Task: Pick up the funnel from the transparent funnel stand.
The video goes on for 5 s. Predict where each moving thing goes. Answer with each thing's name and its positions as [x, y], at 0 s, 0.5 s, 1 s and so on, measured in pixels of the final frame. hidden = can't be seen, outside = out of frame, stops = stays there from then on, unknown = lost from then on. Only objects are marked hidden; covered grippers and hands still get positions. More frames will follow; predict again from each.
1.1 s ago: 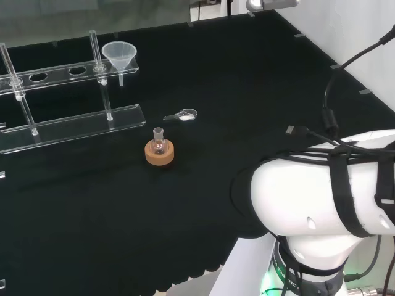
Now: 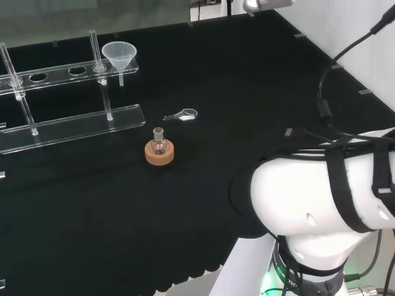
robot's hand: outside outside outside [153, 4] [141, 20] [128, 34] [118, 38] [113, 43] [112, 48] [111, 51] [118, 54]

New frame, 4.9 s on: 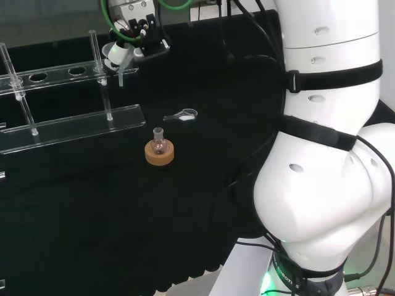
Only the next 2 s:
translucent plastic funnel: [119, 59] [119, 60] [119, 62] [118, 48] [122, 34]
robot's hand: [117, 54] [119, 56] [123, 58] [122, 36] [129, 41]

